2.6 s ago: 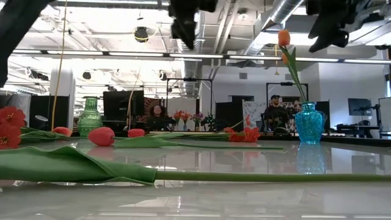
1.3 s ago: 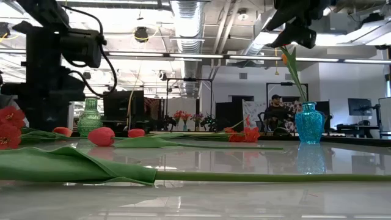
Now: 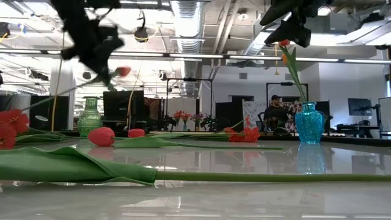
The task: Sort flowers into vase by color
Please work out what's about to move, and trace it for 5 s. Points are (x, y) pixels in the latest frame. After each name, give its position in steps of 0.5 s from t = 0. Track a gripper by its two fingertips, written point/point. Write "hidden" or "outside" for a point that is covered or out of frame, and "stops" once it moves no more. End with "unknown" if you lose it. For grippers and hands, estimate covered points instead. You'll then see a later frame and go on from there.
orange tulip with green stem: (82, 86) (117, 43) hidden hidden hidden hidden (219, 5) (219, 8) (219, 11) (236, 11) (260, 10)
robot's left gripper: (108, 81)/(108, 81) (138, 28)/(139, 28) outside outside outside outside outside outside outside outside (190, 4)/outside
robot's right gripper: (260, 26)/(265, 44) (252, 11)/(255, 32) outside outside outside outside outside/(208, 1) outside outside outside (257, 3)/(257, 4)

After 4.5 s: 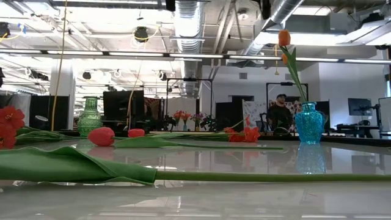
orange tulip with green stem: (236, 11) (260, 10) (278, 10) (288, 12) (298, 20) (307, 35) (315, 48) (314, 57) (314, 67) (314, 76) (315, 83)
robot's left gripper: outside (190, 4)/outside (187, 12)/outside (185, 15)/(192, 0) (184, 19)/(190, 5) stops
robot's right gripper: outside (257, 3)/(257, 4) (274, 1)/(274, 1) (282, 9)/(282, 10) (300, 30)/(300, 30) (310, 50)/(310, 50) (310, 55)/(310, 55) (305, 62)/(306, 62) (308, 71)/(309, 72) (310, 83)/(311, 84) (305, 83)/(313, 84)

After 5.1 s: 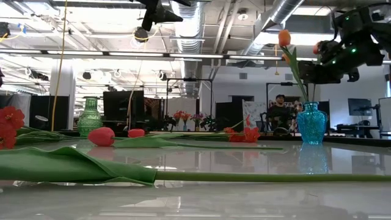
robot's left gripper: (183, 21)/(190, 7) (183, 20)/(190, 6) (187, 15)/outside (196, 23)/(199, 7) (196, 55)/(197, 41) (189, 71)/(188, 60) (191, 69)/(192, 58) stops
robot's right gripper: (303, 84)/(312, 84) (310, 82)/(320, 80) (320, 71)/(328, 72) (313, 48)/(317, 60) (328, 33)/(328, 49) (387, 43)/(378, 59) outside outside outside outside outside

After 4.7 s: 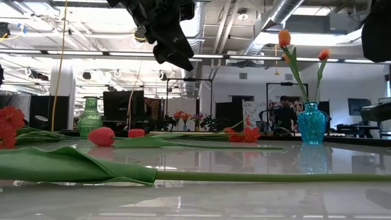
bunch of small red flowers: hidden hidden (352, 29) hidden hidden (225, 6) (225, 6) (225, 6) (208, 5) (183, 8) (157, 16)
robot's left gripper: (190, 69)/(191, 56) (191, 68)/(190, 56) (197, 63)/(197, 50) (217, 37)/(217, 19) outside outside outside outside outside (190, 7)/(190, 7) (157, 37)/(157, 37)
robot's right gripper: outside outside (369, 53)/(363, 55) outside outside outside outside outside outside outside outside

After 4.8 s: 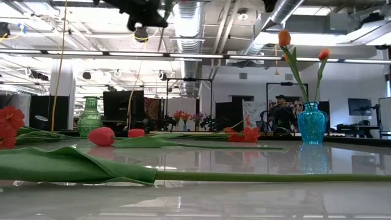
bunch of small red flowers: (166, 12) (138, 25) (124, 36) (122, 39) (122, 39) (122, 40) (123, 31) (125, 19) (130, 13) (146, 24) (150, 26)
robot's left gripper: (168, 26)/(168, 26) (134, 50)/(134, 50) (116, 62)/(117, 62) (115, 67)/(116, 67) (113, 69)/(114, 69) (114, 63)/(114, 63) (113, 57)/(113, 57) (127, 26)/(127, 26) (130, 30)/(130, 30) (148, 46)/(148, 46) (150, 45)/(150, 45)
robot's right gripper: outside outside outside outside outside outside outside outside/(182, 1) (145, 4)/(148, 18) (150, 14)/(148, 27) (149, 16)/(148, 23)

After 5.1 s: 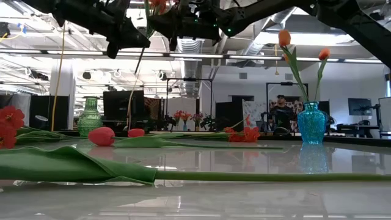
bunch of small red flowers: (150, 26) (150, 26) (147, 24) (147, 24) (147, 25) (149, 27) (125, 33) (110, 36) (108, 39) (107, 48) (103, 53)
robot's left gripper: (149, 46)/(150, 45) (144, 38)/(147, 30) (151, 35)/(153, 25) (148, 33)/(150, 26) (149, 30)/(149, 30) (148, 33)/(148, 33) (125, 41)/(125, 41) (107, 43)/(107, 43) (107, 48)/(107, 48) (104, 56)/(104, 56) (99, 65)/(100, 65)
robot's right gripper: (148, 17)/(148, 22) (149, 21)/(148, 22) (145, 17)/(145, 18) (145, 18)/(145, 19) (146, 16)/(145, 20) (156, 12)/(152, 30) (168, 19)/(163, 38) (169, 20)/(164, 40) (171, 18)/(165, 38) stops

